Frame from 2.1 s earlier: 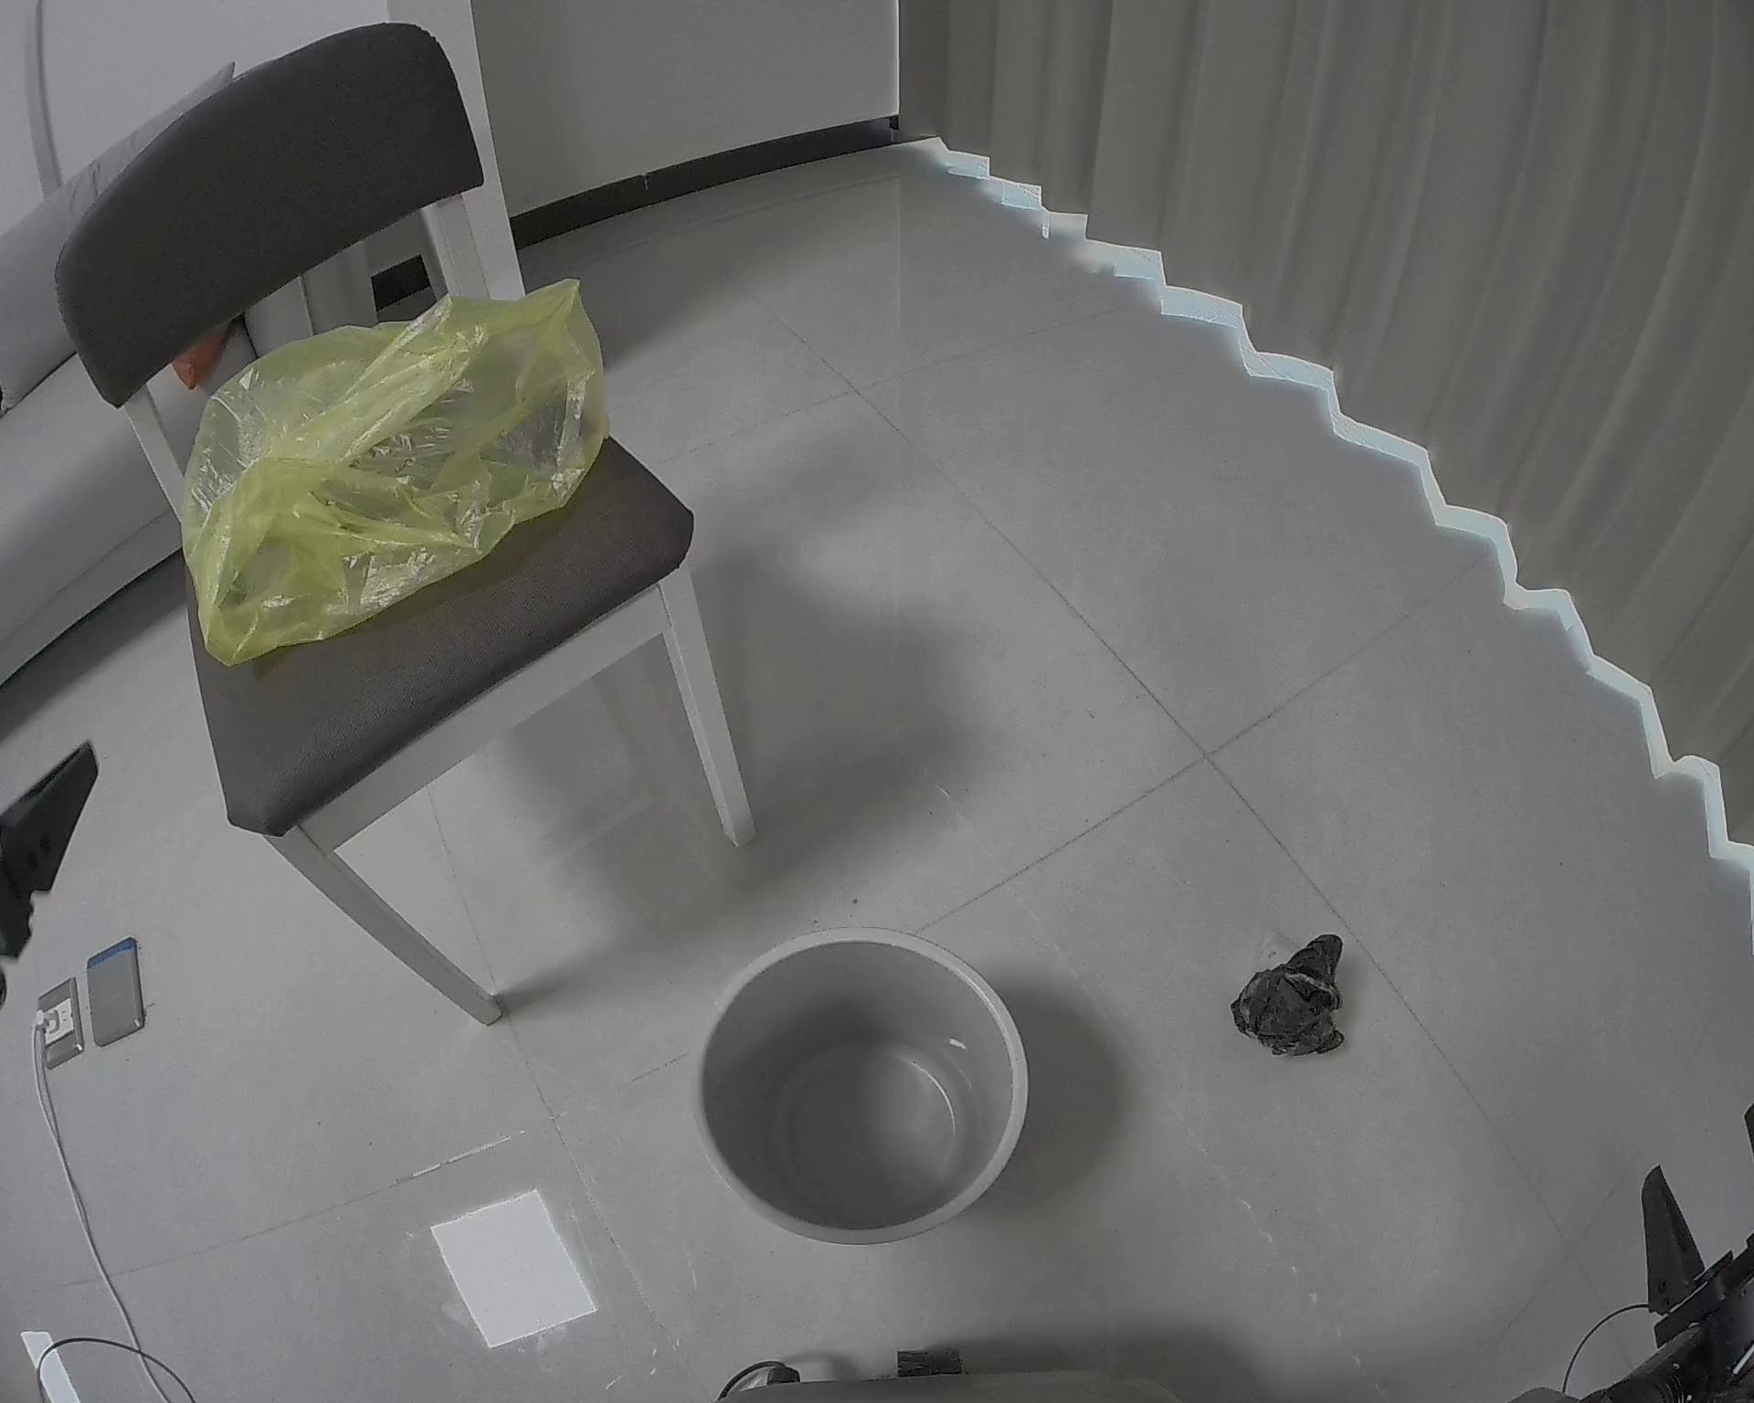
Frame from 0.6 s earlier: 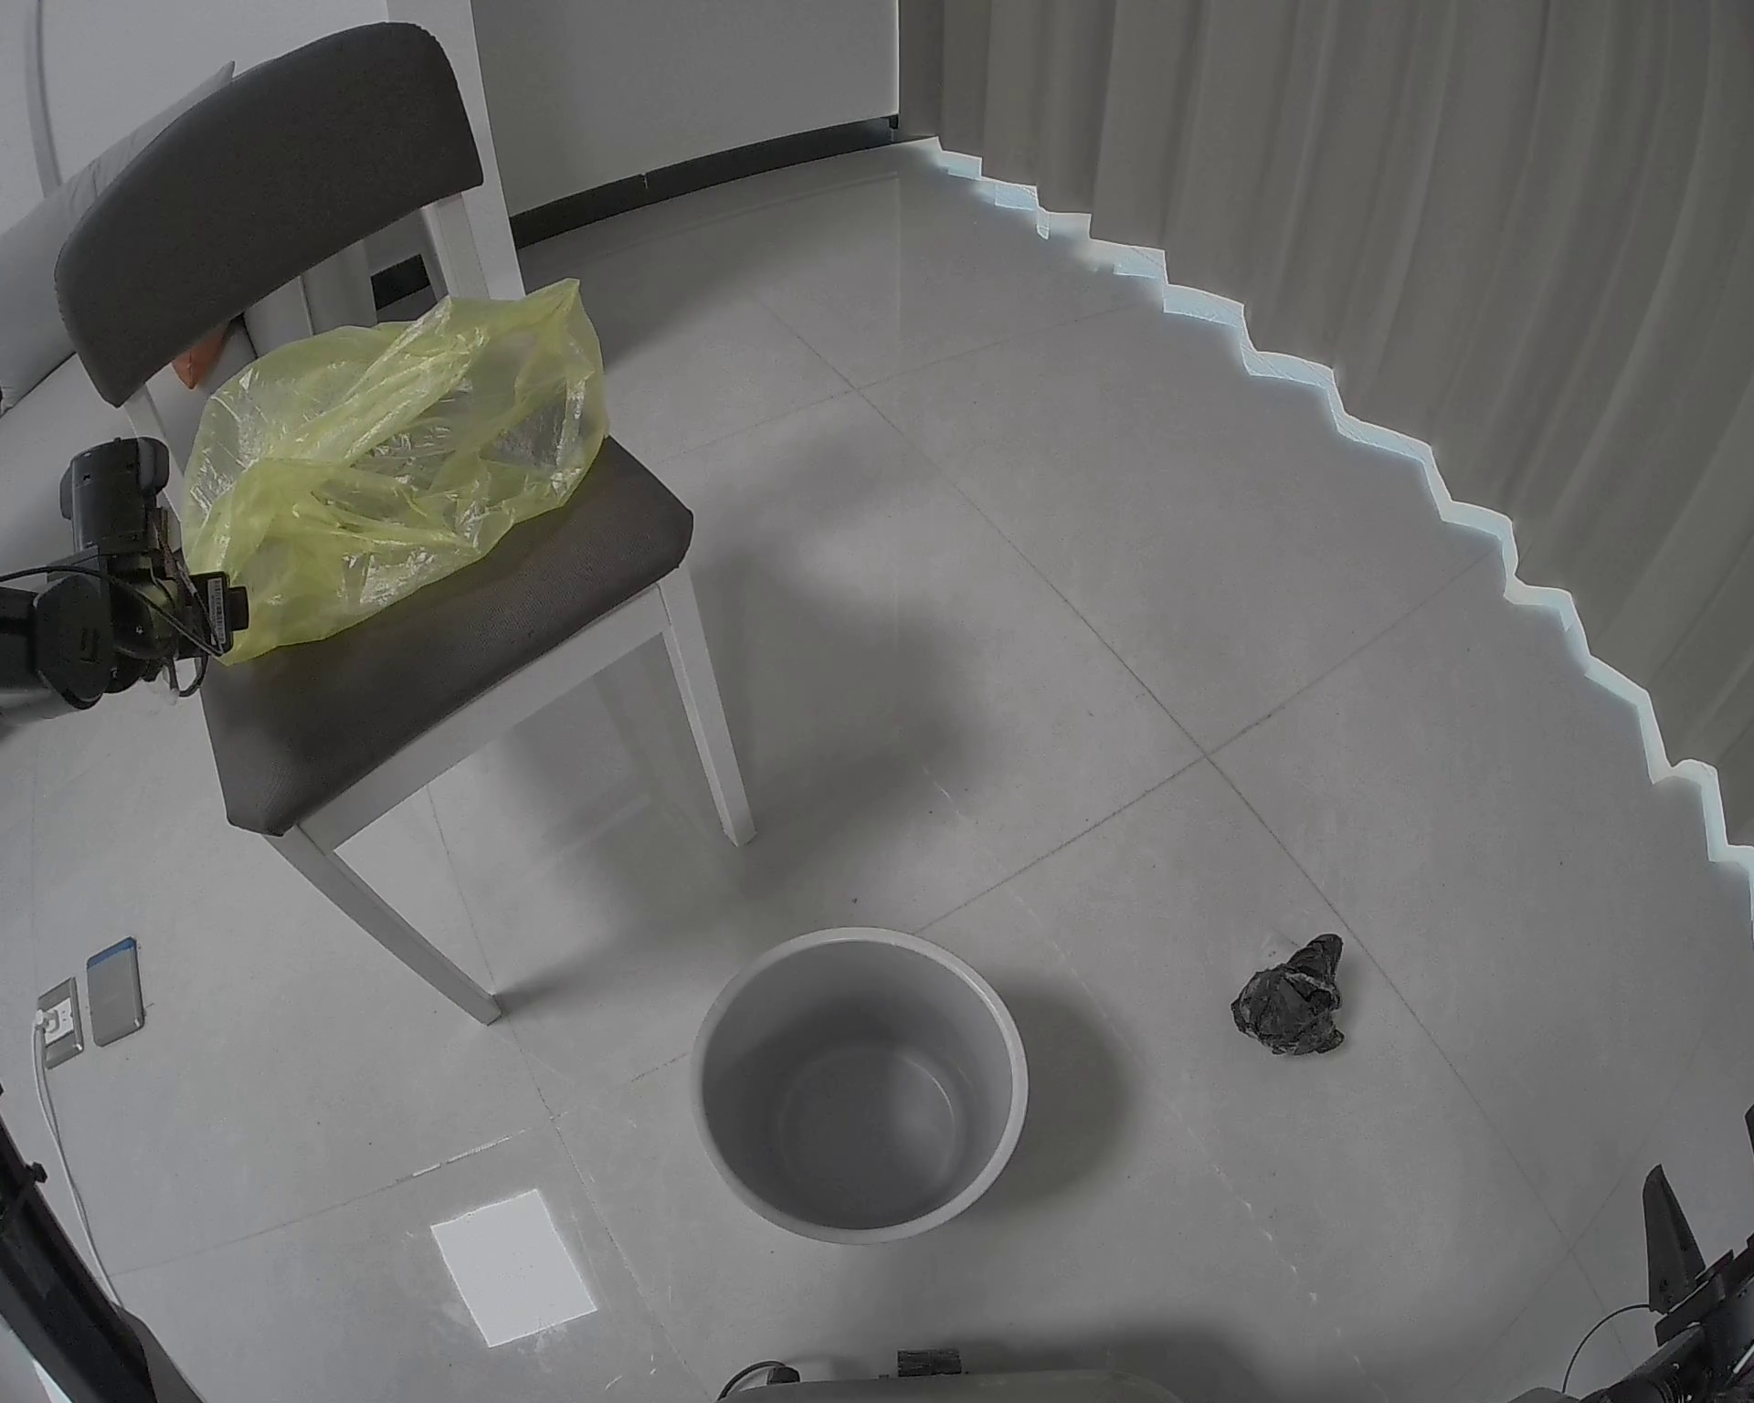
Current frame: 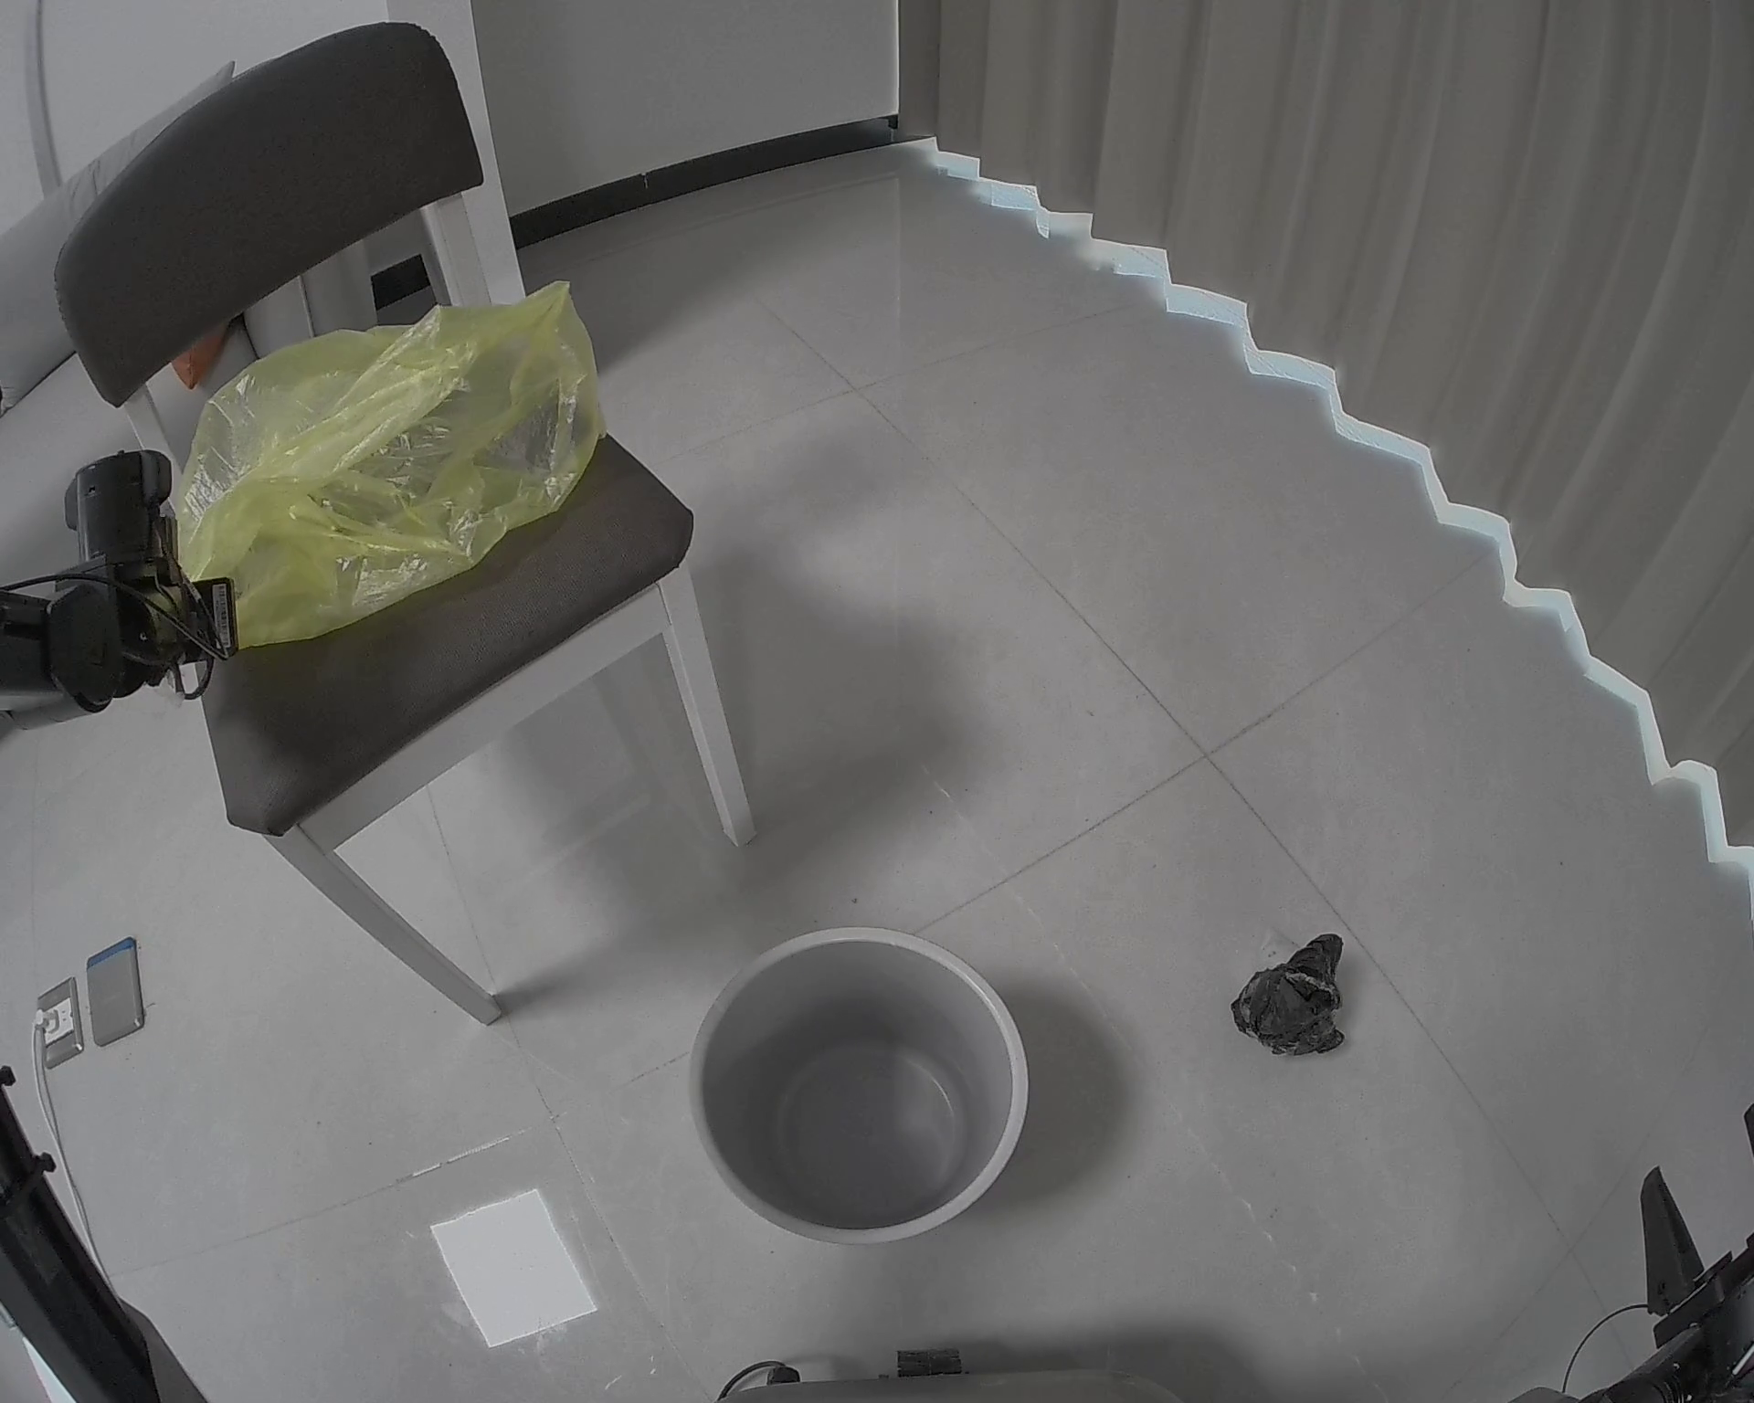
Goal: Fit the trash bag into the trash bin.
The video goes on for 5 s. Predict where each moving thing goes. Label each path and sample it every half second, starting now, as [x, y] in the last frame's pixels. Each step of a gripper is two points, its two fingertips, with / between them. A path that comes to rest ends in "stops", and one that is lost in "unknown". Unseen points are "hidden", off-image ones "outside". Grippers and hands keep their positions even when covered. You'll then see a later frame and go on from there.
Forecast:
yellow plastic trash bag: [386, 458] [411, 438] [486, 500] [604, 509] [733, 505] [828, 516] [822, 560] [858, 557] [885, 615] [894, 836] [877, 957]
robot's left gripper: [182, 627]/[208, 624] [234, 517]/[240, 516] [421, 301]/[430, 300] [457, 412]/[464, 418] [565, 369]/[574, 375] [646, 285]/[656, 291] [692, 255]/[703, 261] [720, 265]/[731, 271] [646, 470]/[656, 474] [632, 888]/[641, 891] [643, 1011]/[650, 1011]
robot's right gripper: [1659, 1170]/[1751, 1113] outside outside [1544, 415]/[1623, 444] [1397, 492]/[1487, 513] [1167, 549]/[1274, 567] [1126, 624]/[1237, 633] [1142, 641]/[1219, 645] [1207, 671]/[1213, 671] [1160, 787]/[1166, 786] [1122, 942]/[1128, 940]

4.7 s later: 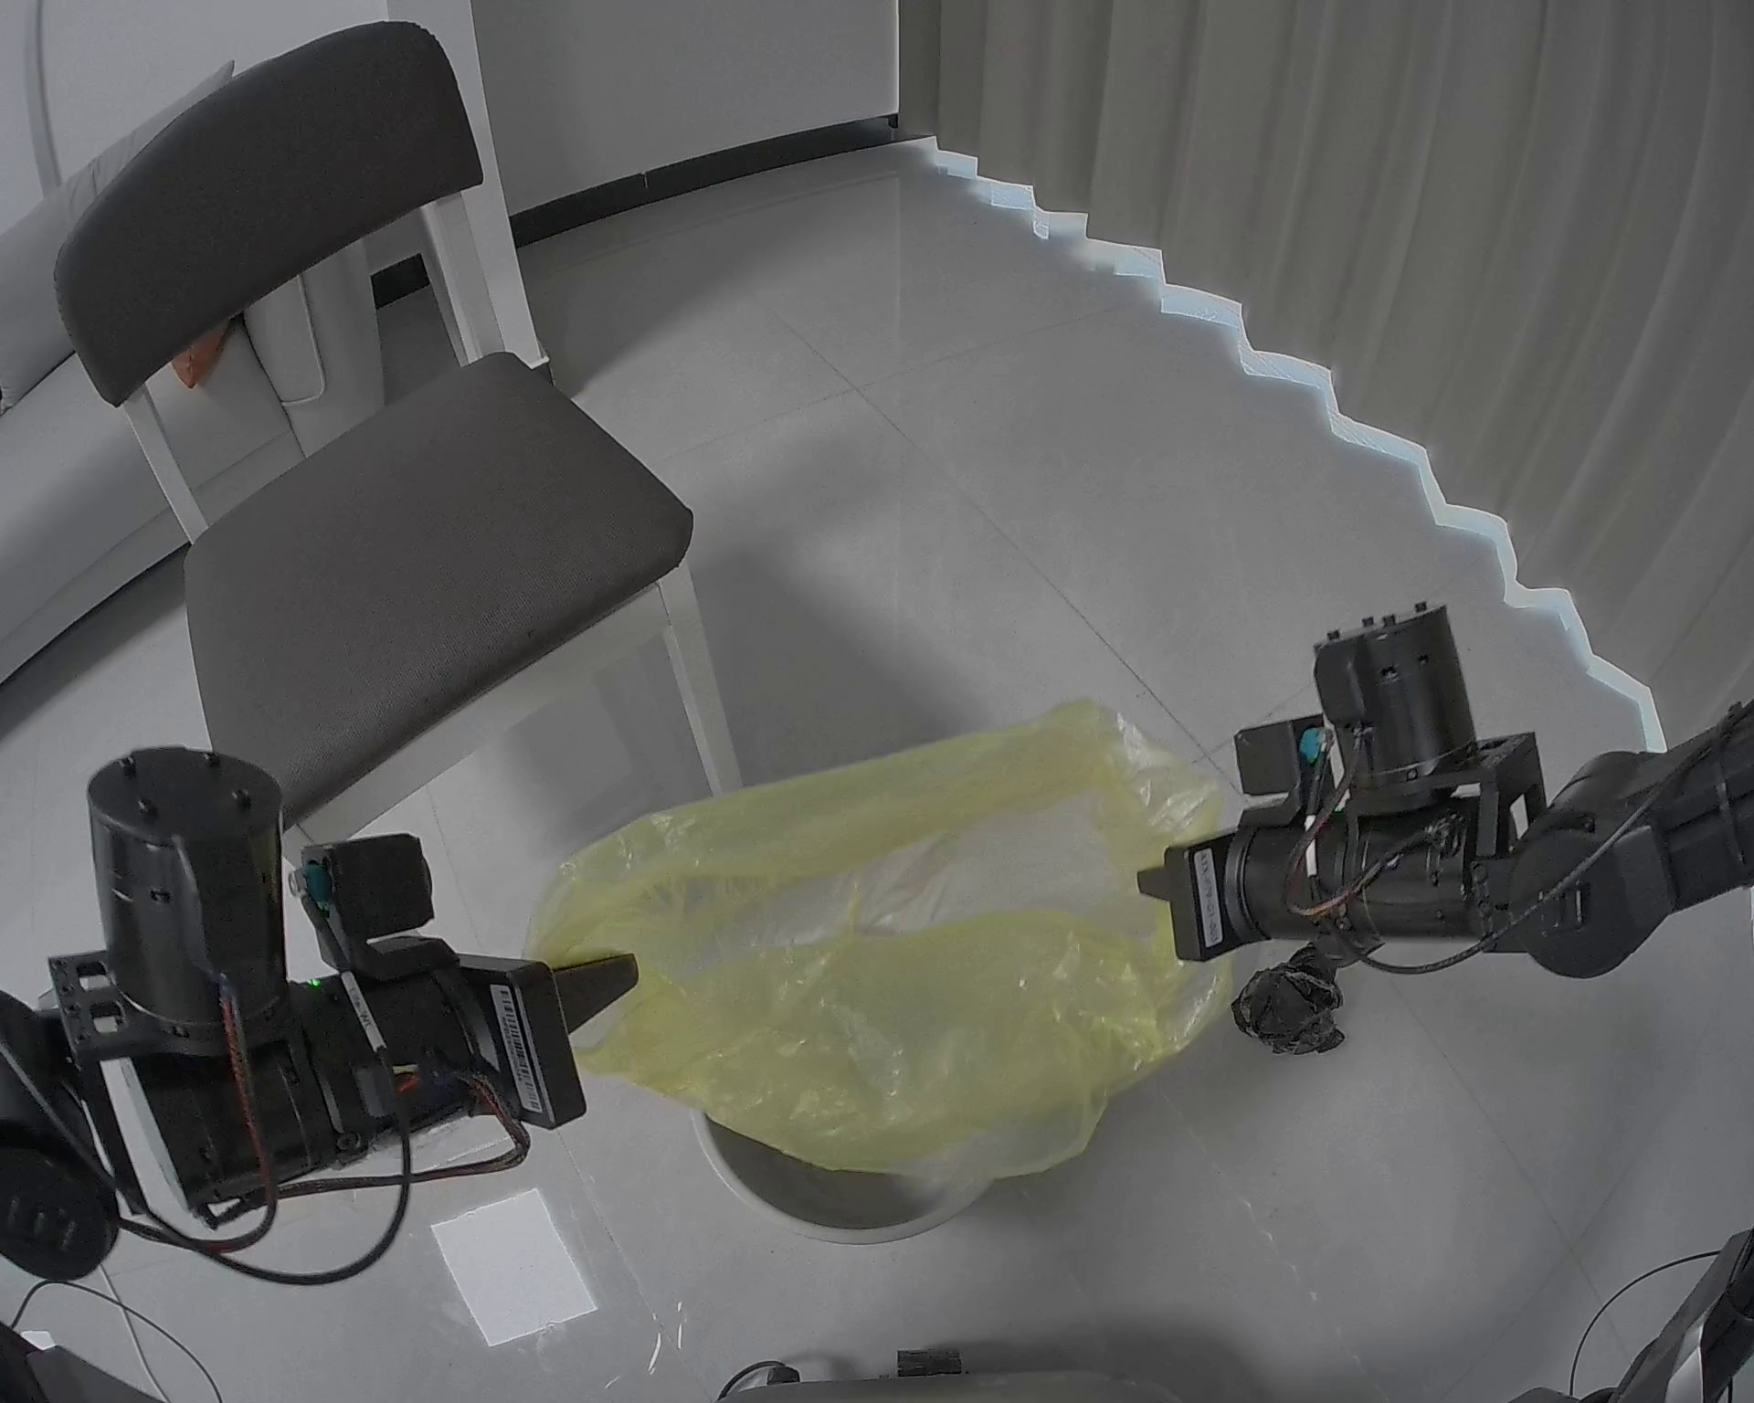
yellow plastic trash bag: [891, 940] [868, 968] [845, 997] [822, 1025] [837, 1057] [852, 1088] [865, 1098] [874, 1085] [875, 1079] [871, 1063] [867, 1047]
robot's left gripper: [626, 982]/[634, 983] [670, 1026]/[676, 1025] [653, 1086]/[659, 1086] [557, 1072]/[562, 1072] [623, 1073]/[628, 1073] [623, 1155]/[628, 1155] [643, 1148]/[648, 1149] [645, 1113]/[651, 1114] [643, 1086]/[648, 1086] [646, 1074]/[651, 1074] [643, 1054]/[649, 1054]
robot's right gripper: [1145, 879]/[1151, 877] [1103, 953]/[1109, 952] [1058, 955]/[1063, 954] [986, 936]/[991, 935] [1025, 956]/[1030, 956] [1045, 1038]/[1051, 1037] [1039, 1032]/[1044, 1031] [1041, 1039]/[1105, 1022] [989, 943]/[1100, 910] [988, 931]/[1039, 912] [1020, 889]/[1025, 888]

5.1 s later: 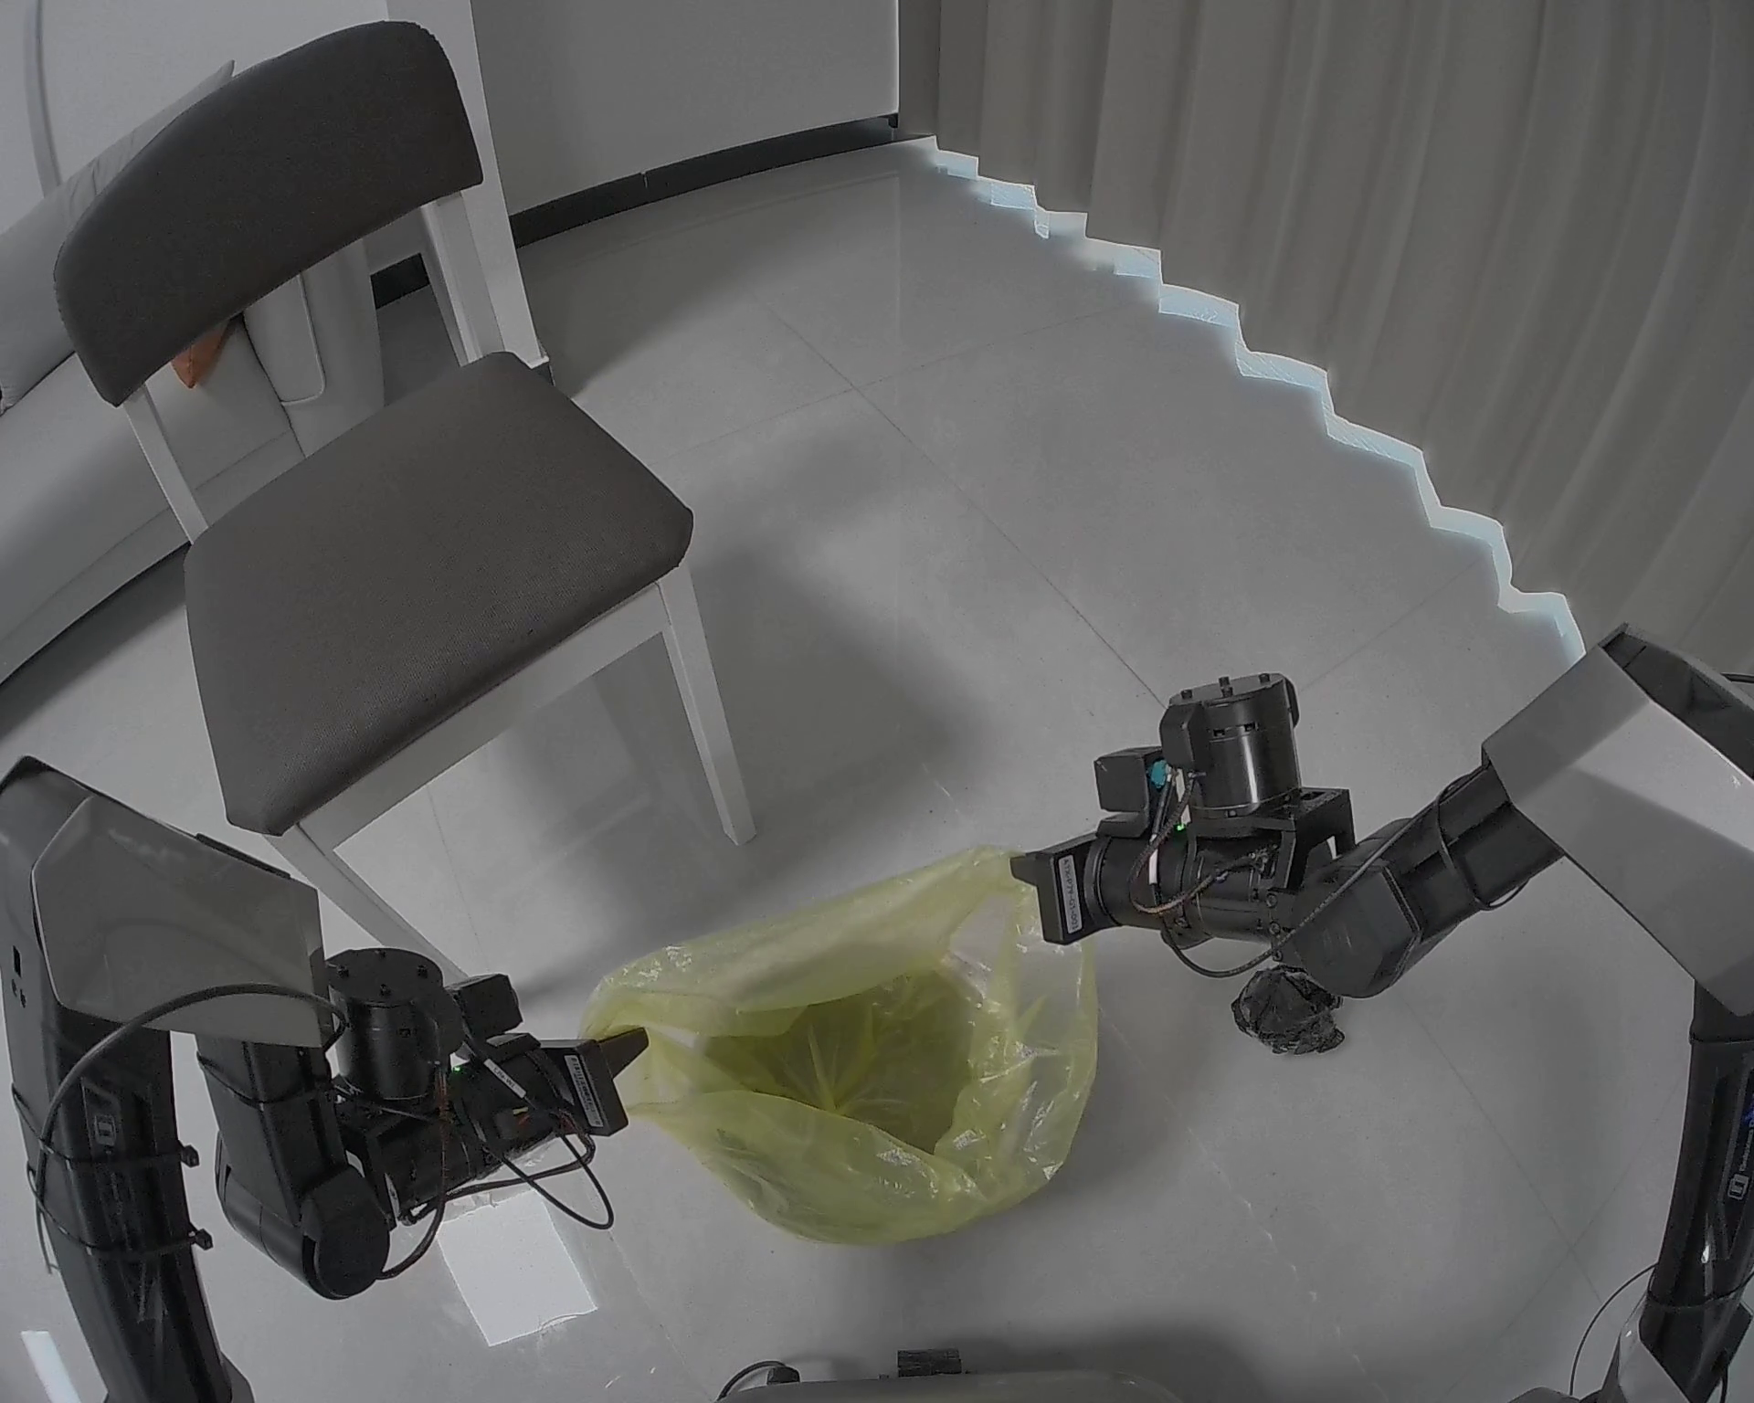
yellow plastic trash bag: [866, 1044] [855, 1071] [847, 1058] [830, 1033] [836, 1059] [847, 1098] stops
robot's left gripper: [641, 1048]/[647, 1048] [632, 1058]/[637, 1058] [594, 1054]/[599, 1054] [592, 1027]/[597, 1026] [611, 1051]/[616, 1050] [629, 1108]/[634, 1107] [640, 1106]/[645, 1105] [595, 1132]/[696, 1122] [555, 1081]/[664, 1071] [593, 1048]/[708, 1040] [595, 1047]/[710, 1038]
robot's right gripper: [1016, 869]/[1022, 867] [992, 912]/[997, 911] [970, 887]/[975, 885] [962, 861]/[967, 861] [963, 912]/[968, 911] [1003, 924]/[1008, 923] [965, 922]/[1068, 900] [971, 994]/[1080, 957] [834, 1164]/[951, 1091] [739, 1211]/[851, 1144] [717, 1357]/[824, 1280]

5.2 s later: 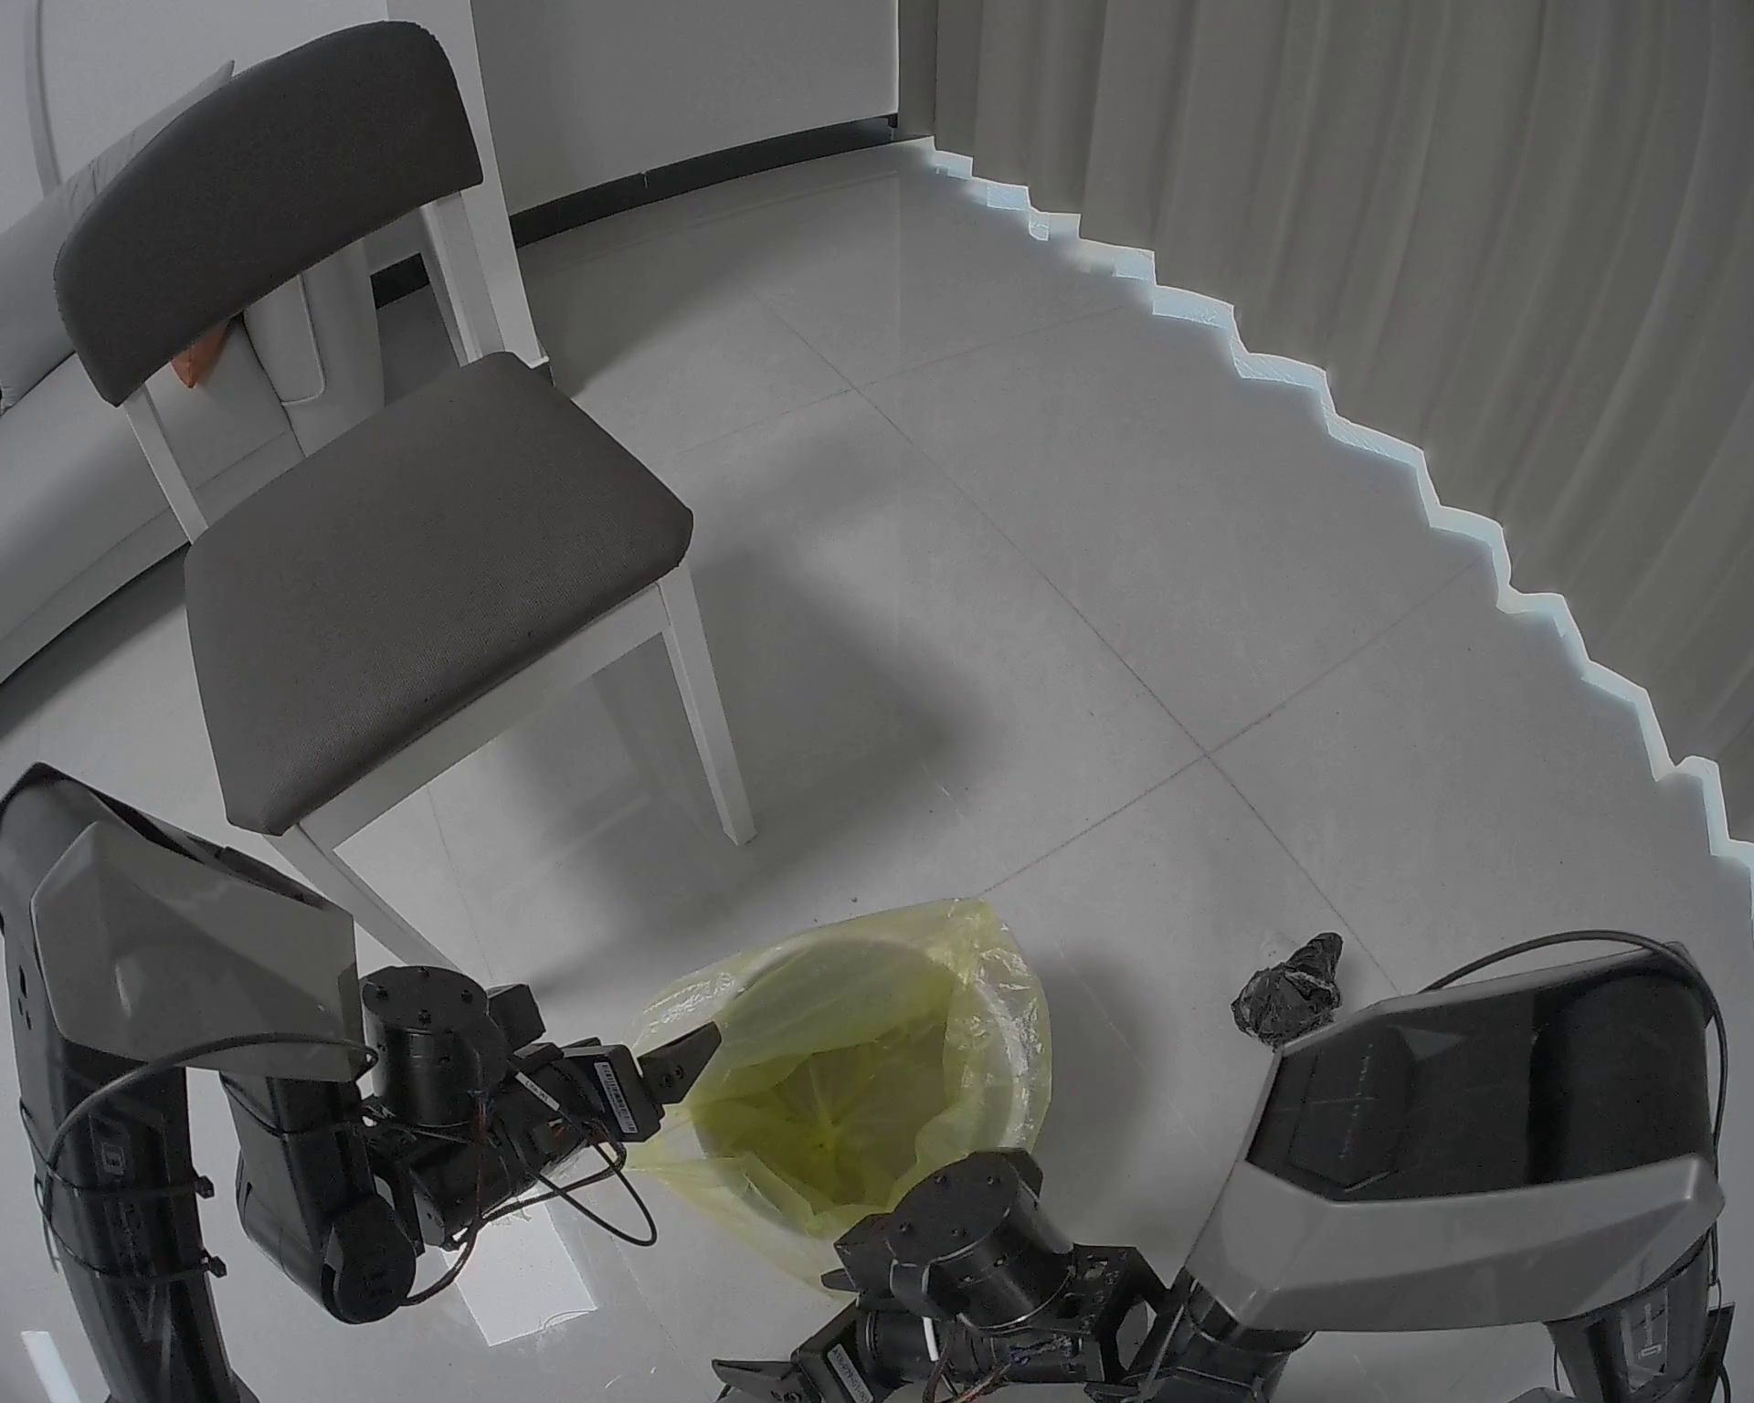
robot's left gripper: [602, 1052]/[717, 1044] [604, 1089]/[718, 1086] [547, 1063]/[656, 1065] [576, 1038]/[681, 1035] [566, 1033]/[670, 1024] [550, 1062]/[658, 1056] [548, 1104]/[657, 1110] [565, 1063]/[671, 1076] [581, 1034]/[687, 1044] [527, 1048]/[636, 1059] [504, 1031]/[613, 1034]
robot's right gripper: [720, 1363]/[827, 1284] [860, 1094]/[979, 1046] [958, 922]/[1068, 903] [960, 956]/[1068, 933] [1003, 966]/[1105, 942] [1008, 985]/[1106, 961] [1001, 994]/[1098, 969] [1002, 983]/[1100, 957] [1026, 965]/[1125, 942] [1188, 920]/[1279, 899] [1278, 979]/[1361, 932]

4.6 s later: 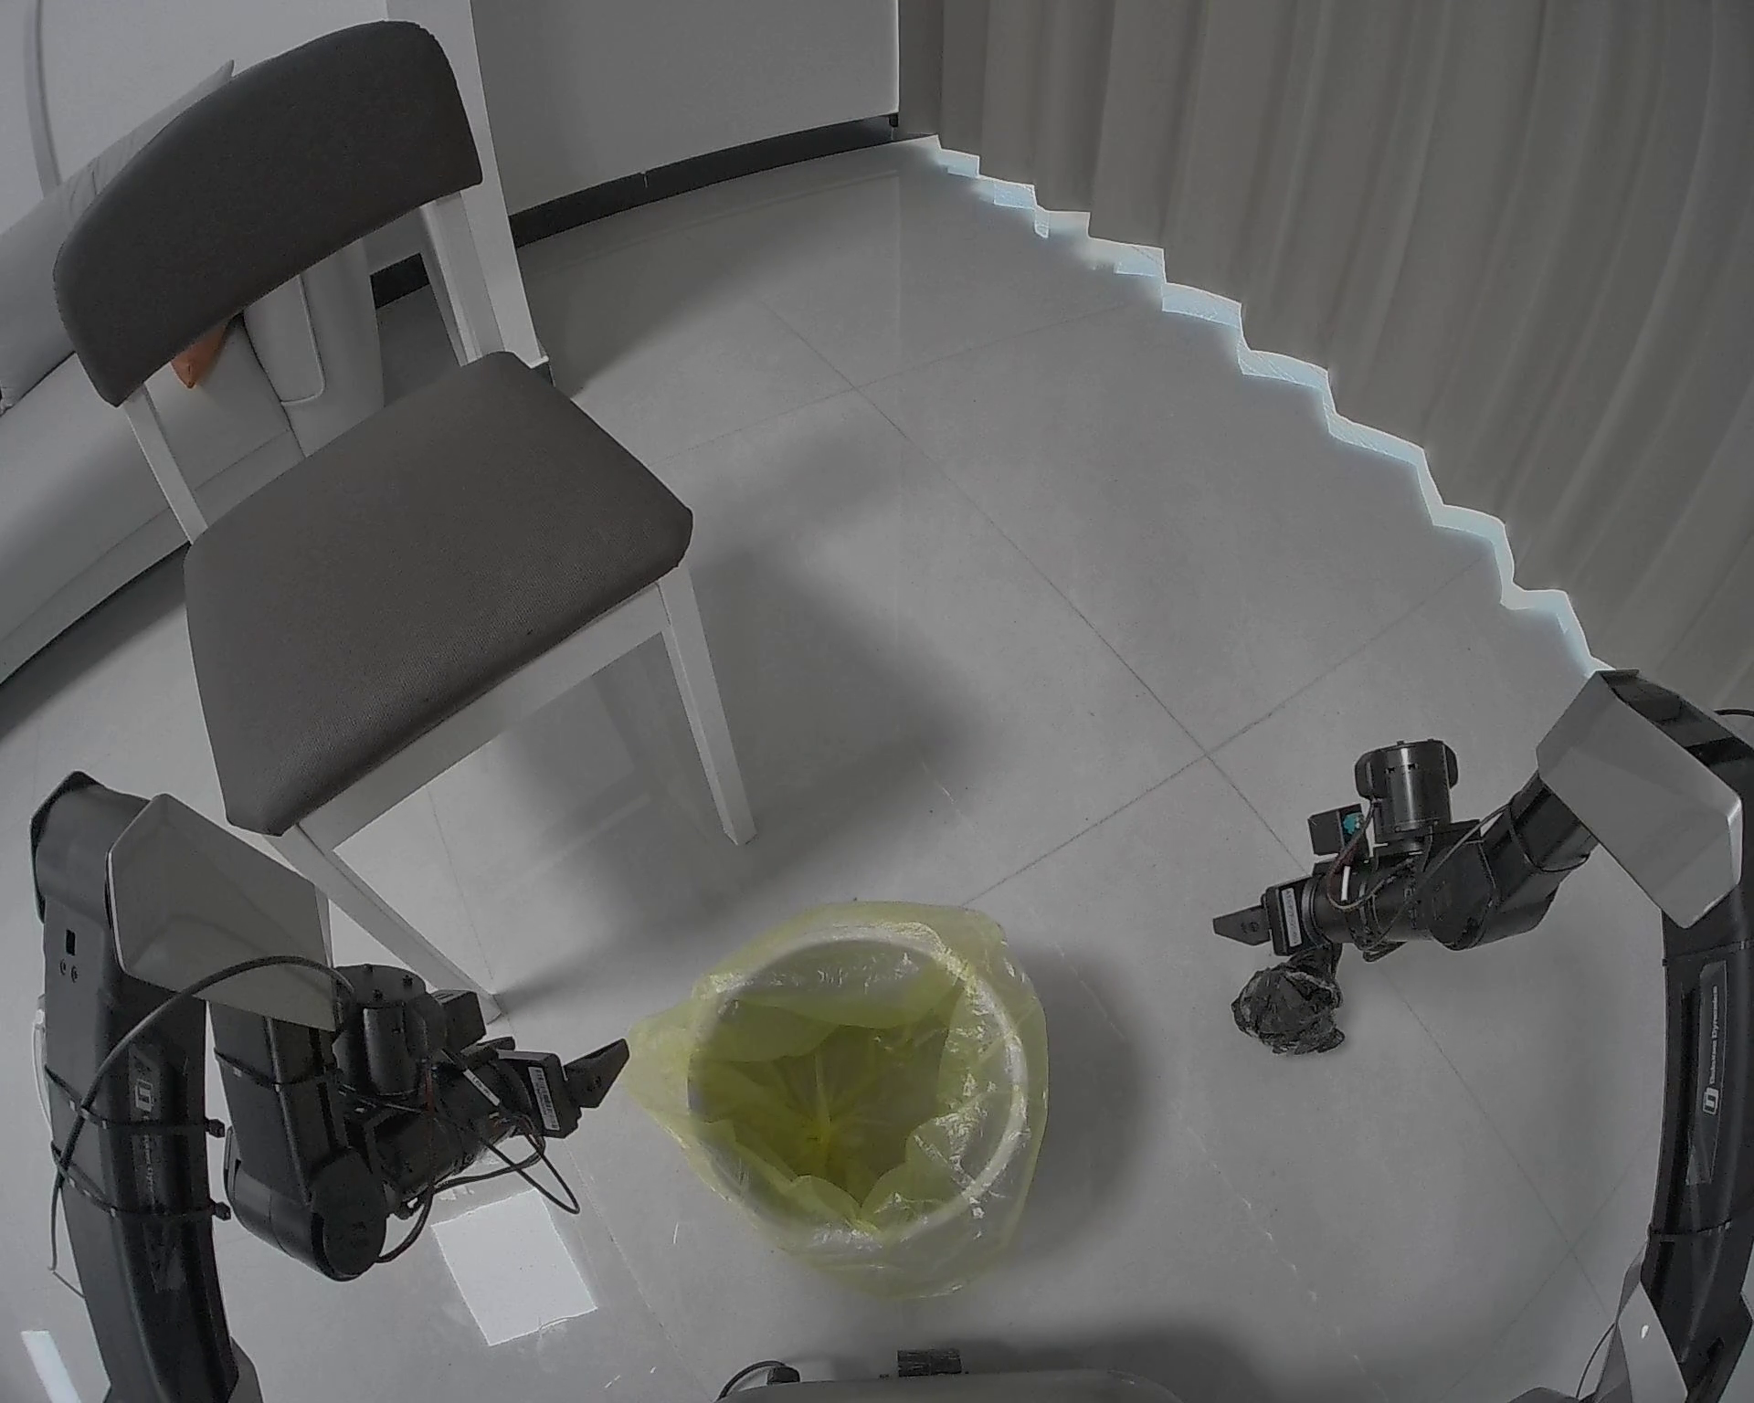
crumpled black trash: [1291, 997] [1291, 997] [1291, 997] [1289, 1001] [1280, 1017] [1255, 874] [1004, 924] [873, 1024] [850, 1106] [867, 1122] [888, 1124]
robot's left gripper: [518, 1051]/[627, 1060] [505, 1028]/[614, 1031] [507, 1022]/[617, 1025] [514, 1021]/[624, 1025] [517, 1022]/[627, 1027] [508, 1023]/[620, 1028] [476, 1006]/[591, 1009] [460, 993]/[575, 993] [453, 986]/[567, 985] [443, 992]/[557, 991] [434, 990]/[547, 987]
robot's right gripper: [1216, 924]/[1305, 899] [1281, 992]/[1363, 945] [1269, 996]/[1349, 951] [1289, 980]/[1311, 968] [1312, 967]/[1316, 965] [1292, 840]/[1296, 836] [1071, 851]/[1076, 843] [876, 987]/[882, 980] [853, 1090]/[858, 1083] [846, 1077]/[850, 1071] [869, 1083]/[874, 1078]

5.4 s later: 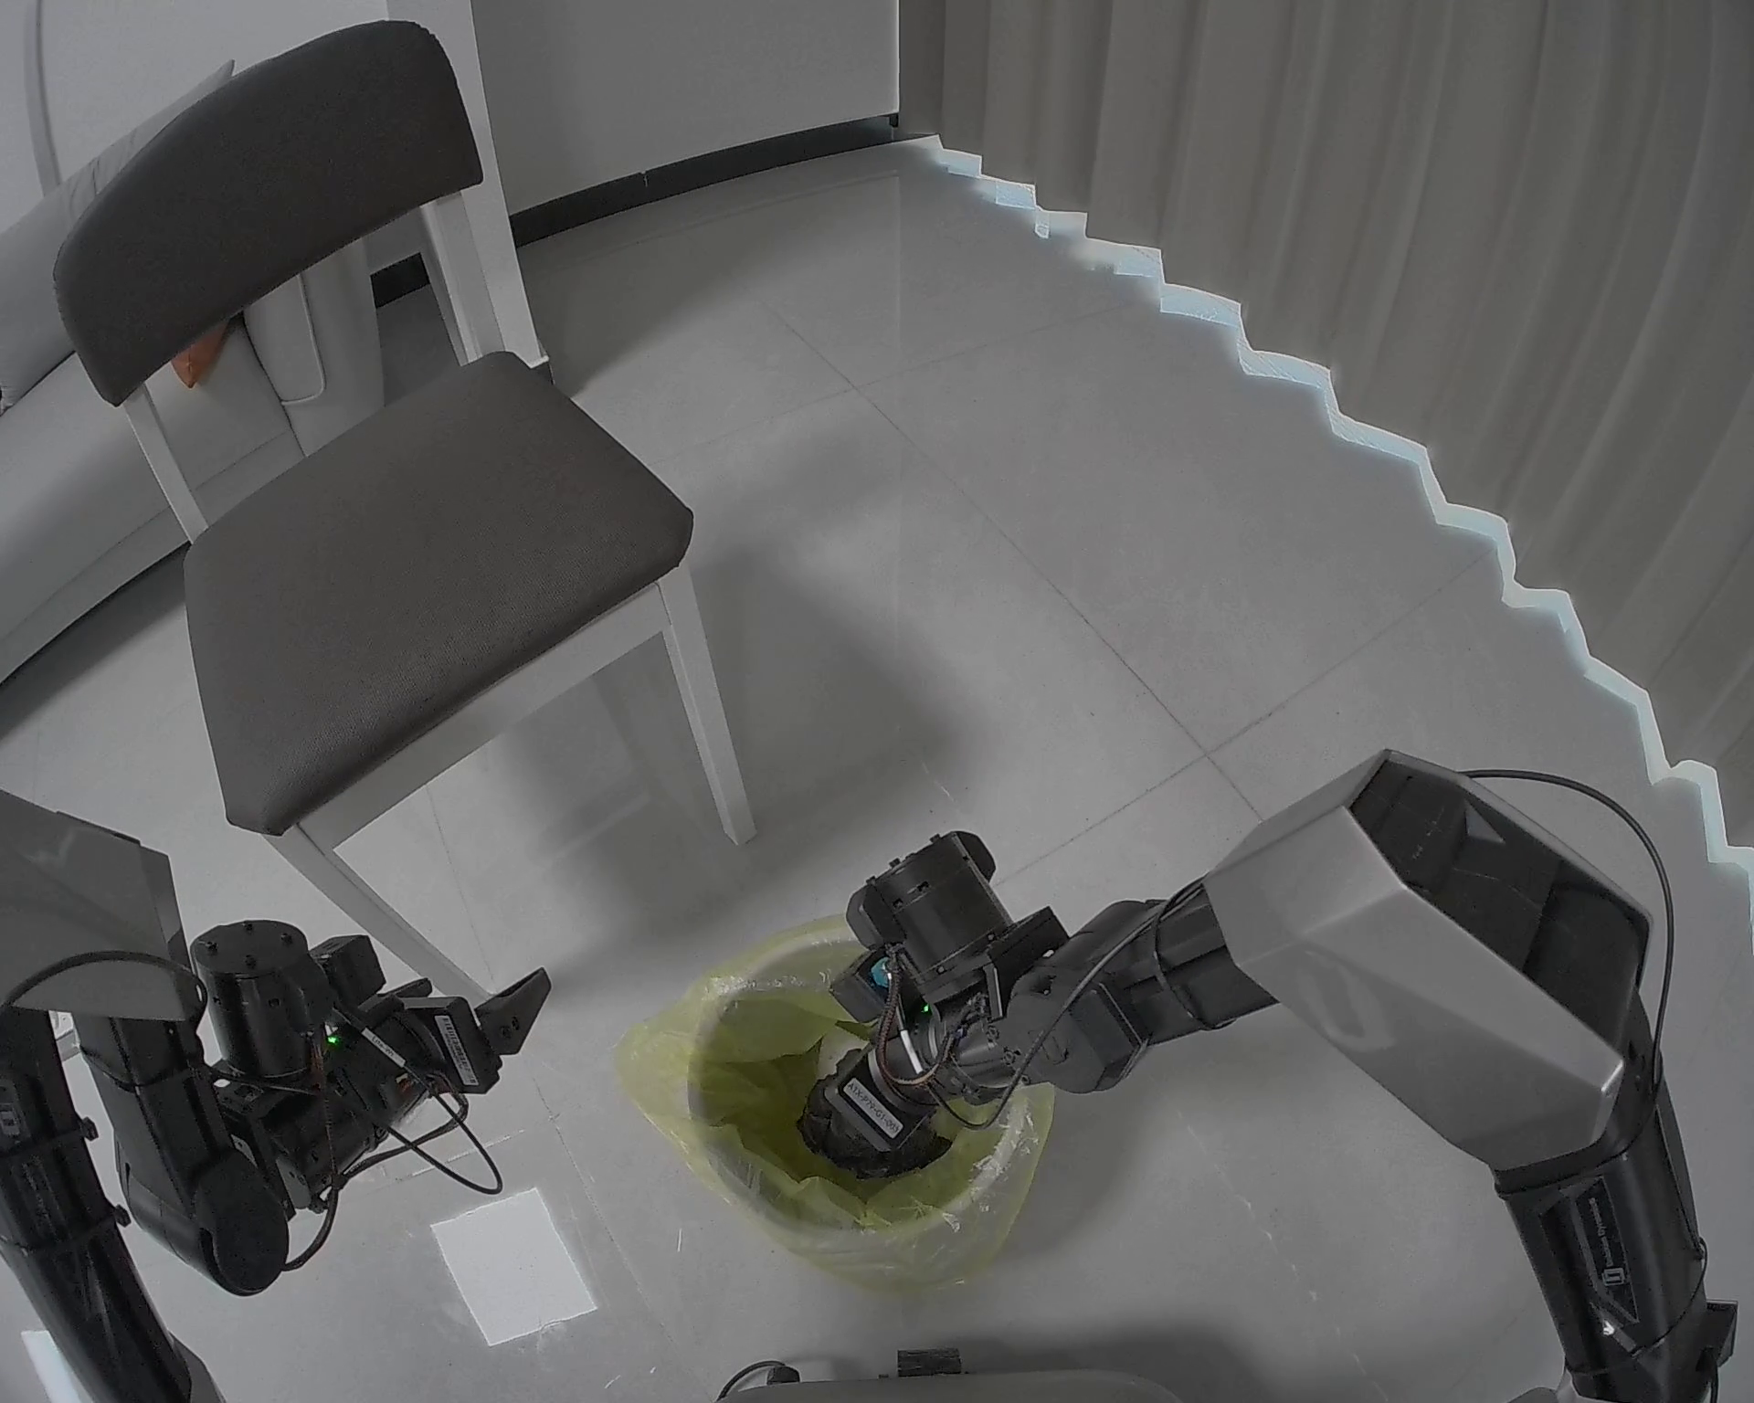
robot's left gripper: [434, 993]/[548, 990] [467, 1019]/[582, 1019] [535, 1051]/[655, 1063] [516, 1003]/[638, 1022] [374, 875]/[497, 911] [216, 896]/[330, 945] [144, 1099]/[249, 1182] [54, 1152]/[160, 1264] [113, 1181]/[241, 1271] [112, 1184]/[240, 1264] [124, 1186]/[259, 1281]
robot's right gripper: [852, 1082]/[856, 1077] [811, 1109]/[901, 1026] [883, 1083]/[984, 994] [1057, 957]/[1174, 867] [1430, 761]/[1546, 703] [1752, 850]/outside outside outside [1735, 1120]/outside [1686, 1145]/outside [1654, 1184]/[1740, 1103]

